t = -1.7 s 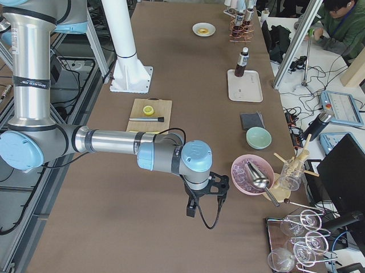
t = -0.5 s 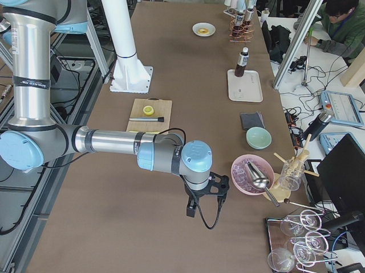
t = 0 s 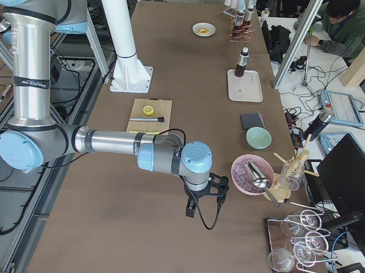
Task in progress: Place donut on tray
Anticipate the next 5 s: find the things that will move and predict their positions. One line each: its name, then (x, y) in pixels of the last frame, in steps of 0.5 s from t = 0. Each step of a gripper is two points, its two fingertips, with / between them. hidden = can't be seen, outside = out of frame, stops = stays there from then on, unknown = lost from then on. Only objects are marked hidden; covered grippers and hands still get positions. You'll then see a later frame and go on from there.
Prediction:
white plate: (204, 29) (204, 29) (204, 29) (204, 29) (204, 29) (203, 29) (202, 29) (201, 30) (203, 32) (204, 37) (205, 48)
golden donut: (203, 31) (203, 31) (203, 31) (203, 31) (203, 31) (203, 31) (201, 31) (199, 31) (201, 34) (202, 39) (205, 51)
robot's left gripper: outside outside outside outside (205, 12)/(203, 16) (205, 19)/(203, 22) (203, 23)/(202, 25) (202, 25)/(202, 25) (205, 25)/(205, 25) (204, 31)/(204, 31) (204, 42)/(204, 42)
robot's right gripper: (198, 190)/(192, 212) (204, 176)/(202, 198) (206, 165)/(207, 186) (206, 159)/(205, 177) (206, 158)/(205, 177) (205, 160)/(204, 178) (205, 161)/(204, 180) (204, 162)/(204, 180) (204, 162)/(203, 180) (206, 158)/(204, 177) (210, 136)/(206, 153)

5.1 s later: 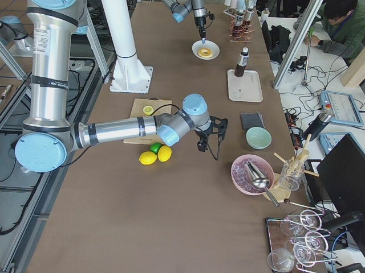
white plate: (205, 49) (203, 65) (201, 74) (199, 79) (196, 83) (196, 84) (197, 84) (198, 83) (202, 83) (207, 83) (215, 83)
golden donut: (205, 52) (204, 69) (202, 77) (200, 82) (198, 87) (198, 88) (199, 87) (199, 86) (204, 86) (209, 85) (217, 86)
robot's left gripper: (204, 43)/(204, 43) (201, 58)/(201, 58) (192, 70)/(192, 71) (190, 77)/(190, 77) (190, 77)/(190, 77) (190, 76)/(190, 77) (190, 76)/(190, 77) (190, 76)/(190, 76) (189, 75)/(190, 75) (192, 58)/(194, 60) (198, 41)/(198, 44)
robot's right gripper: (211, 132)/(206, 149) (212, 105)/(204, 119) (201, 88)/(192, 100) (192, 81)/(183, 91) (188, 82)/(180, 90) (186, 85)/(179, 91) (184, 87)/(182, 88) (183, 87)/(182, 88) (183, 87)/(183, 87) (185, 87)/(184, 87) (200, 90)/(200, 90)

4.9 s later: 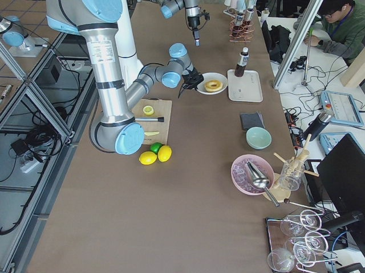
white plate: (212, 83) (237, 85) (251, 85) (251, 85) (249, 86) stops
golden donut: (213, 85) (238, 87) (252, 87) (252, 87) (250, 88) stops
robot's left gripper: (197, 43)/(198, 46) (200, 33)/(199, 36) (200, 31)/(199, 33) (201, 29)/(200, 32) (201, 30)/(200, 32) (202, 25)/(200, 28) (209, 10)/(205, 14) outside/(205, 2) outside outside outside
robot's right gripper: (197, 90)/(196, 90) (221, 90)/(221, 90) (237, 88)/(237, 88) (236, 87)/(235, 87) (237, 85)/(229, 91) (234, 97)/(224, 107) (220, 130)/(214, 143) (205, 169)/(203, 186) (189, 187)/(189, 207) (185, 191)/(183, 212) (185, 191)/(184, 211)

